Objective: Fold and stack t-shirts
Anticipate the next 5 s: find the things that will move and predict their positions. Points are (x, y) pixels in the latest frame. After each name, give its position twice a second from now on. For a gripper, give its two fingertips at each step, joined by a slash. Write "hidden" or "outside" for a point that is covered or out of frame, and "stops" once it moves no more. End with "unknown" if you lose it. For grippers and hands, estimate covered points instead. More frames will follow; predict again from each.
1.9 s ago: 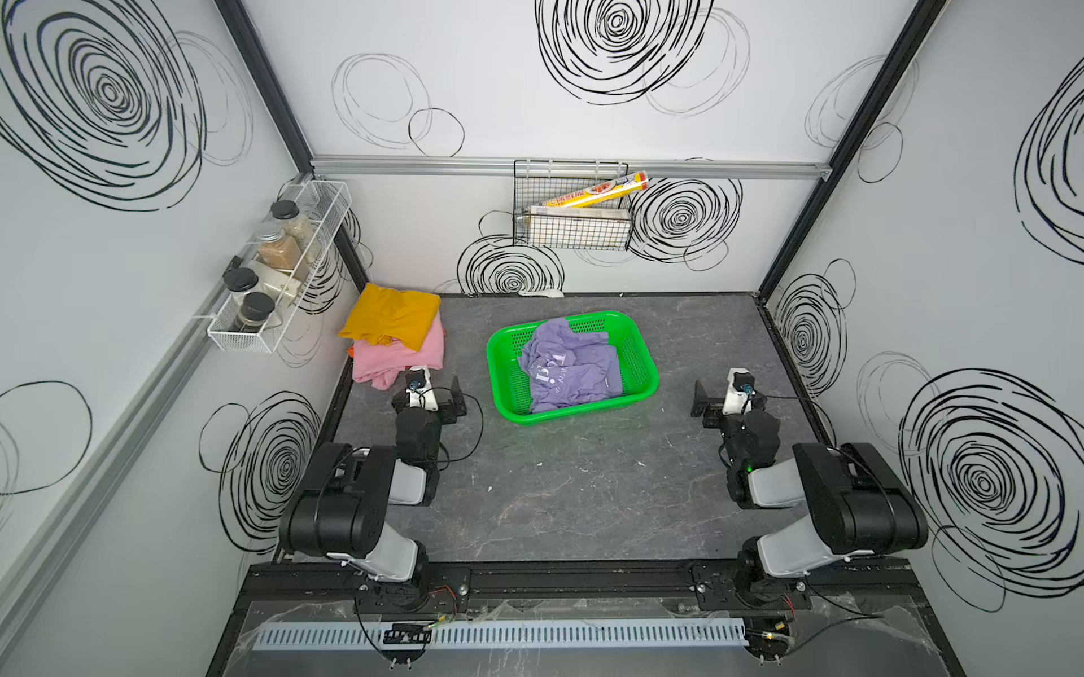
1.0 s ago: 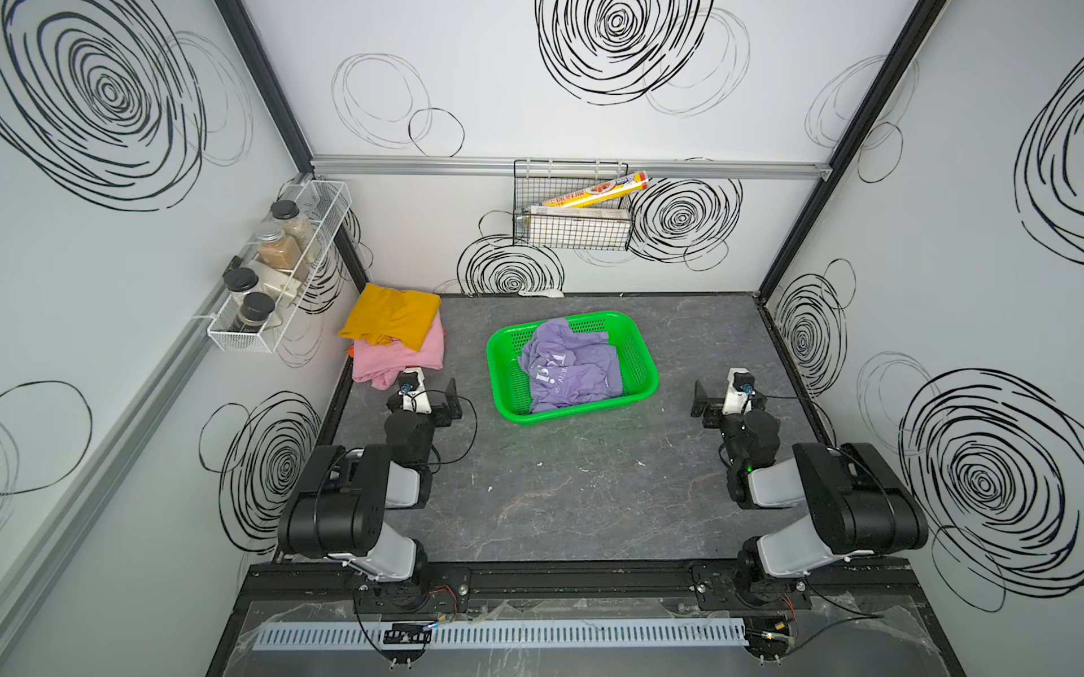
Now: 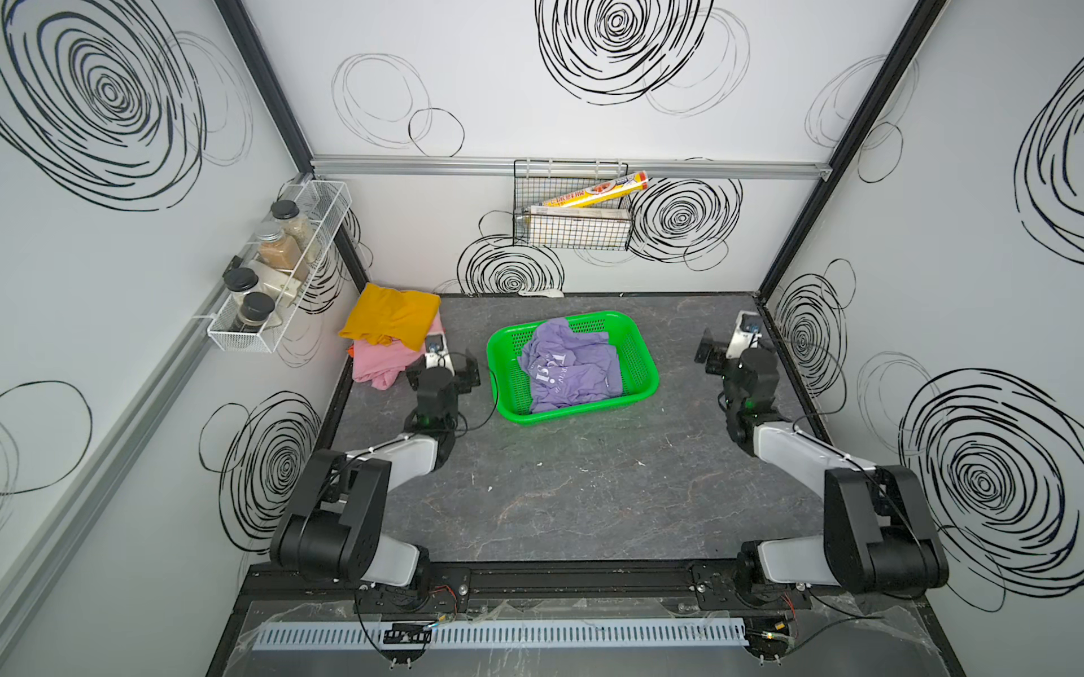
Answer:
purple t-shirt: (569, 367) (569, 367) (569, 367) (570, 367) (566, 359) (496, 323) (427, 370) (400, 389) (393, 402) (390, 417) (405, 420)
green plastic basket: (572, 364) (572, 364) (573, 364) (575, 364) (578, 362) (578, 362) (579, 362) (579, 362) (617, 352) (676, 340) (716, 331)
robot's left gripper: (423, 357)/(466, 351) (484, 330)/(527, 328) (481, 311)/(525, 304) (530, 366)/(564, 363) (570, 344)/(572, 344) (411, 284)/(414, 283) (346, 316)/(349, 314) (345, 320)/(349, 319) (340, 327)/(344, 326) (346, 338)/(349, 337) (362, 341)/(366, 340)
robot's right gripper: (706, 332)/(752, 338) (616, 333)/(653, 329) (630, 323)/(670, 324) (652, 395)/(689, 395) (656, 415)/(694, 415) (576, 415)/(604, 405) (469, 416)/(472, 412) (433, 380)/(442, 375) (476, 396)/(509, 383) (572, 370)/(606, 358) (632, 331)/(670, 328)

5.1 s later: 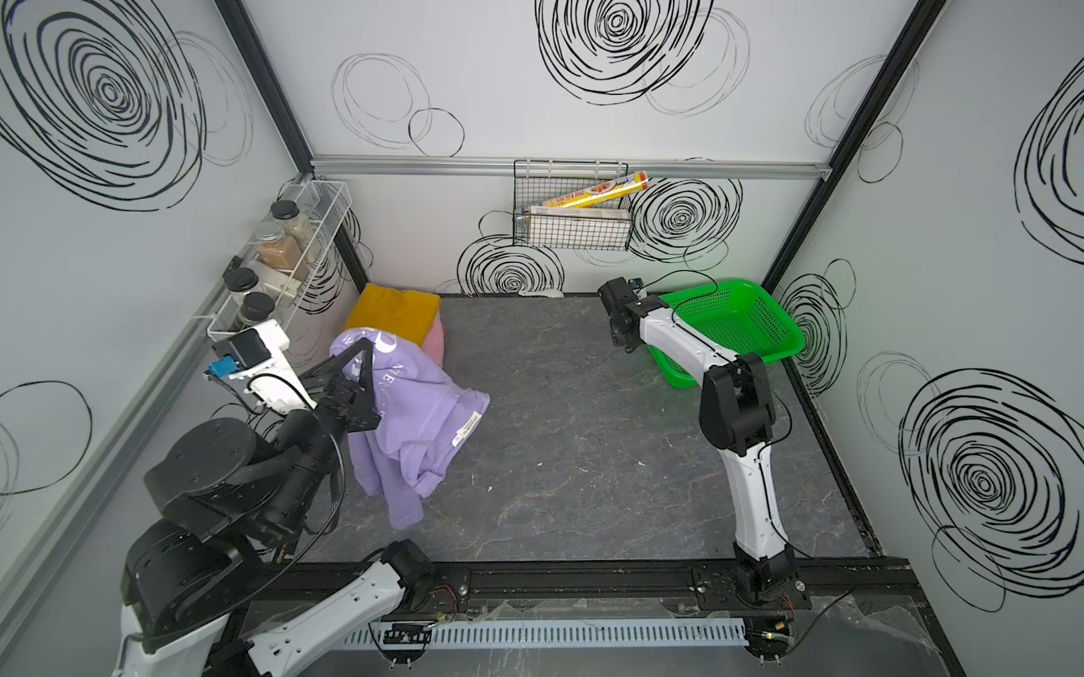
purple t-shirt: (408, 420) (429, 420) (447, 415) (459, 415) (479, 413) (515, 400) (535, 412) (564, 438) (568, 411) (580, 352) (588, 341)
green plastic basket: (723, 330) (722, 330) (719, 326) (716, 316) (716, 306) stops
robot's left gripper: (368, 341)/(372, 340) (396, 344)/(400, 343) (419, 338)/(423, 337) (427, 339)/(431, 338) (462, 338)/(465, 337) (512, 337)/(515, 337) (529, 340)/(533, 340) (500, 353)/(543, 348) (509, 381)/(553, 377) (526, 421)/(570, 421) (558, 416)/(602, 422)
robot's right gripper: (630, 331)/(669, 328) (607, 350)/(650, 346) (633, 409)/(677, 408) (637, 347)/(676, 348) (587, 380)/(627, 373) (565, 390)/(597, 382) (539, 402)/(540, 402) (573, 373)/(574, 373) (572, 329)/(574, 328) (590, 269)/(592, 269) (593, 261)/(595, 261)

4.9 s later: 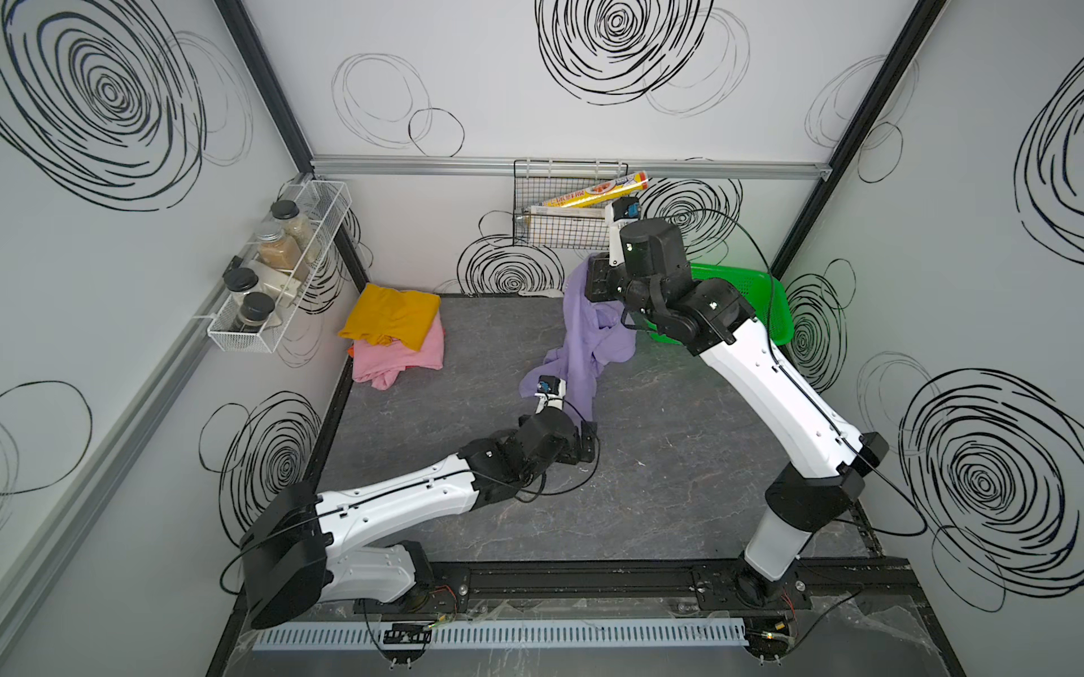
purple t-shirt: (586, 342) (594, 338) (602, 337) (609, 338) (610, 342) (611, 341) (637, 339) (662, 337) (629, 373) (575, 406) (564, 413)
robot's left gripper: (551, 420)/(595, 425) (586, 394)/(586, 394) (515, 379)/(558, 381) (547, 393)/(591, 400) (589, 374)/(603, 377) (561, 357)/(563, 357) (490, 314)/(493, 314) (548, 263)/(551, 263) (554, 249)/(556, 249) (465, 266)/(501, 250) (450, 272)/(489, 253)
robot's right gripper: (592, 261)/(594, 261) (602, 262)/(604, 262) (620, 251)/(622, 251) (622, 250)/(624, 250) (622, 256)/(624, 256) (625, 262)/(627, 261) (668, 233)/(670, 232) (747, 230)/(750, 229) (586, 359)/(587, 358) (521, 427)/(550, 393) (540, 387)/(583, 361)

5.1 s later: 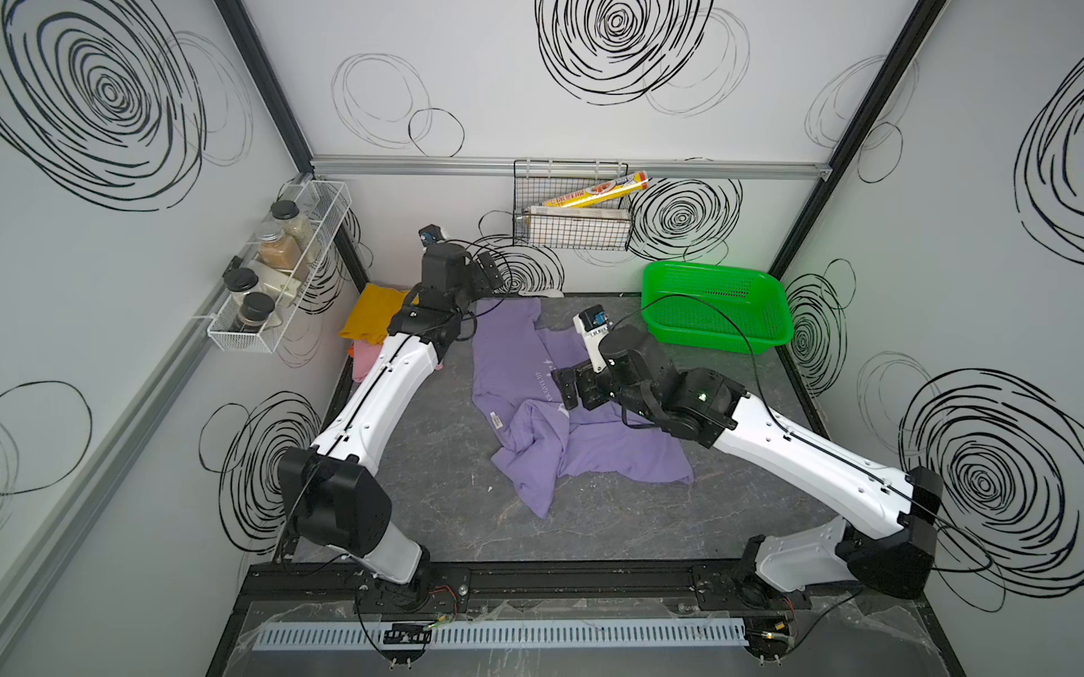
robot's left gripper: (453, 278)/(493, 260) (478, 369)/(515, 354) (497, 393)/(528, 374) (510, 407)/(540, 387) (502, 419)/(535, 404) (463, 445)/(501, 429) (436, 453)/(476, 435) (446, 431)/(481, 406) (533, 384)/(566, 366) (531, 415)/(566, 401) (526, 425)/(561, 413)
robot's right gripper: (554, 372)/(599, 353) (584, 369)/(627, 362) (587, 396)/(628, 390) (602, 408)/(644, 407) (601, 422)/(642, 421) (601, 421)/(641, 421) (624, 403)/(664, 405) (610, 354)/(652, 357) (592, 319)/(624, 322) (598, 338)/(626, 342) (601, 365)/(621, 369)

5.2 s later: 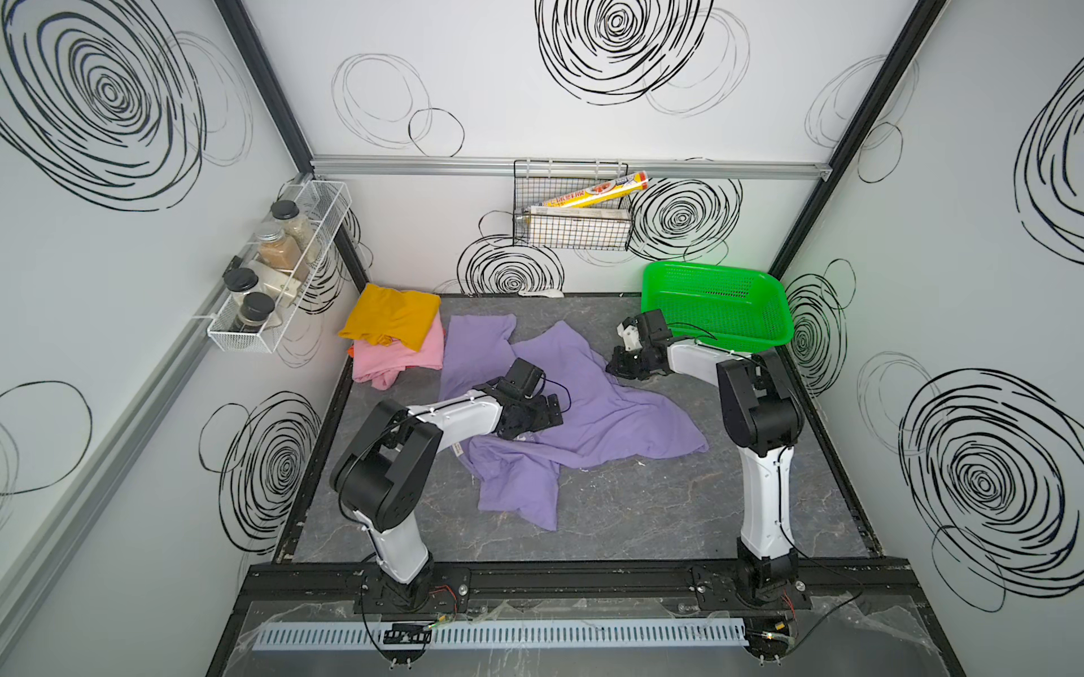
robot's left gripper: (525, 429)/(562, 417) (524, 437)/(561, 427) (524, 439)/(560, 429) (522, 441)/(559, 431) (500, 451)/(540, 440) (473, 499)/(514, 478) (464, 547)/(505, 518) (488, 523)/(505, 509) (500, 497)/(502, 496) (511, 422)/(513, 421) (511, 413)/(513, 412)
robot's right gripper: (606, 368)/(608, 369) (615, 354)/(616, 355) (645, 307)/(663, 309) (623, 348)/(666, 350) (642, 404)/(686, 409) (639, 401)/(683, 408) (637, 412)/(679, 416) (636, 414)/(678, 417) (650, 423)/(696, 431) (656, 456)/(701, 466) (661, 461)/(702, 471)

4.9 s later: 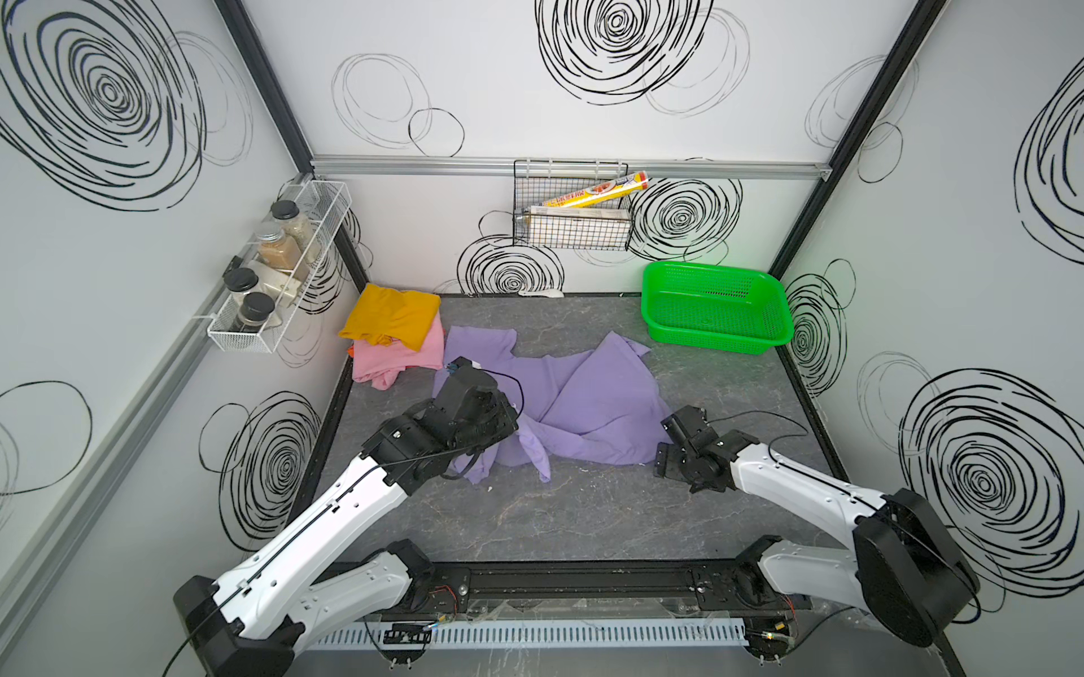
purple t-shirt: (549, 405) (549, 403) (549, 403) (549, 400) (549, 394) (557, 369) (561, 360) (560, 391) (570, 395) (553, 357) (550, 276)
robot's left gripper: (511, 414)/(513, 412) (506, 413)/(508, 412) (504, 415)/(505, 414) (505, 414)/(507, 413) (503, 401)/(505, 400) (468, 325)/(470, 323) (384, 311)/(385, 309) (379, 317)/(380, 315) (363, 302)/(363, 301) (480, 292)/(482, 291) (455, 166)/(456, 164)
robot's right gripper: (661, 464)/(702, 474) (656, 440)/(692, 452) (664, 436)/(669, 438) (674, 414)/(676, 415) (690, 368)/(691, 369) (725, 296)/(726, 296) (776, 267)/(778, 267) (811, 275)/(812, 275) (832, 302)/(833, 302) (672, 308)/(673, 309) (687, 223)/(689, 224)

